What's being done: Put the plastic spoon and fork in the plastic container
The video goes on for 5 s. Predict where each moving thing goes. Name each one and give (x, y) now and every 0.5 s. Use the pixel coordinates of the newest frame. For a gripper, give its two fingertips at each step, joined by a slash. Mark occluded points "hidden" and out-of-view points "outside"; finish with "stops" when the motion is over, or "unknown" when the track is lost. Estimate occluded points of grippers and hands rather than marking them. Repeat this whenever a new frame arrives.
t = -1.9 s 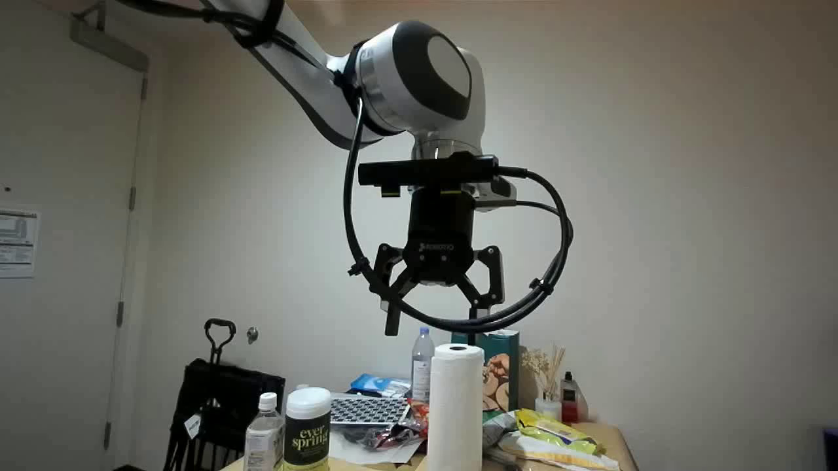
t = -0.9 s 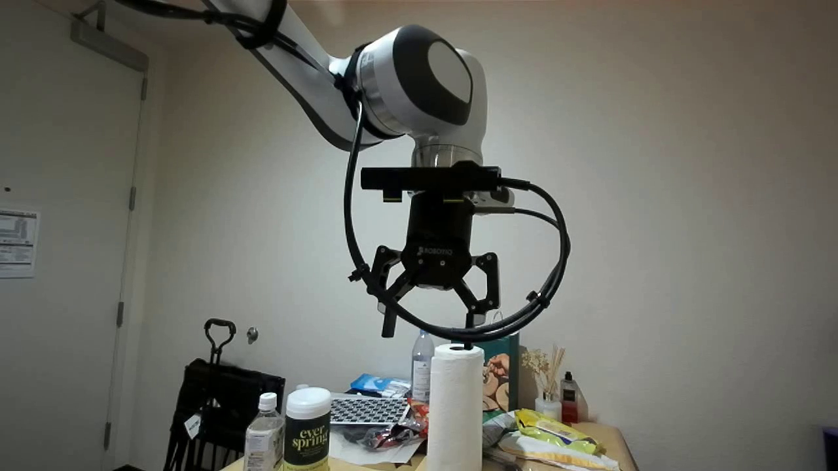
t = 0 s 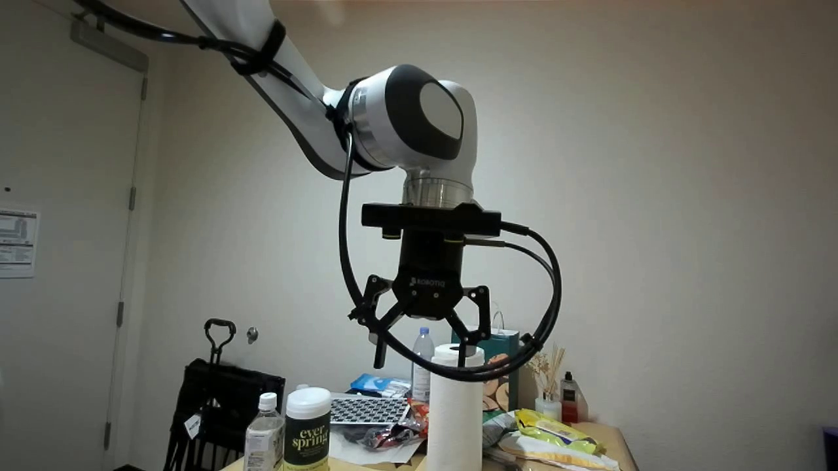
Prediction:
gripper: (459, 380)/(384, 370) (406, 431)/(335, 409) outside/(318, 452) outside outside outside outside outside outside outside outside

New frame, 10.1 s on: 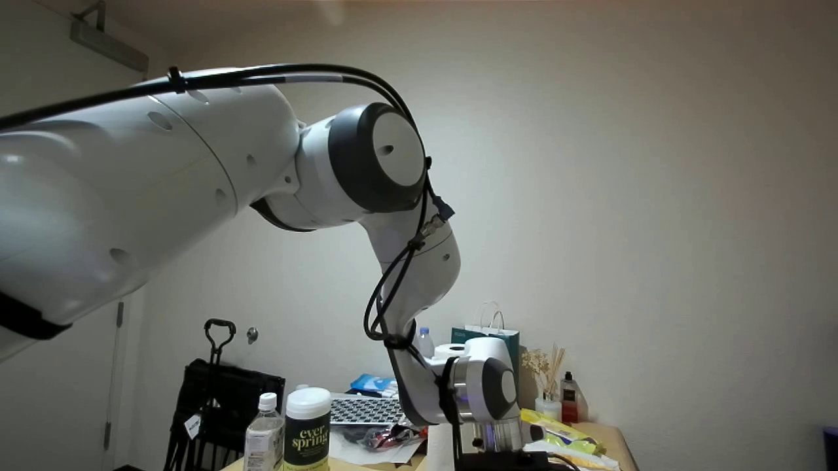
clear plastic utensil: hidden hidden hidden hidden (479, 457) (457, 453) (435, 454) (413, 456) hidden hidden hidden
gripper: outside outside outside outside (486, 455)/(482, 455) (469, 454)/(465, 454) (423, 454)/(420, 454) (410, 455)/(406, 455) (419, 457)/(402, 457) (431, 451)/(390, 451) (441, 437)/(392, 441)

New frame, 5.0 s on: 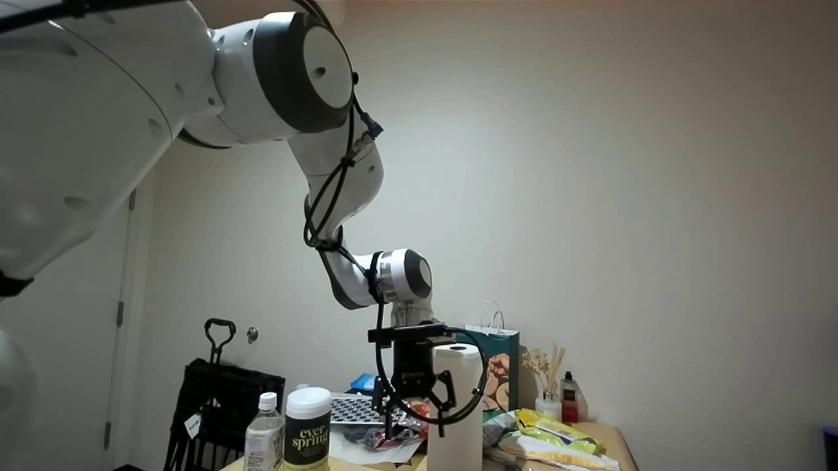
gripper: (441, 437)/(392, 441) (394, 454)/(345, 455) outside outside outside outside outside outside outside outside outside

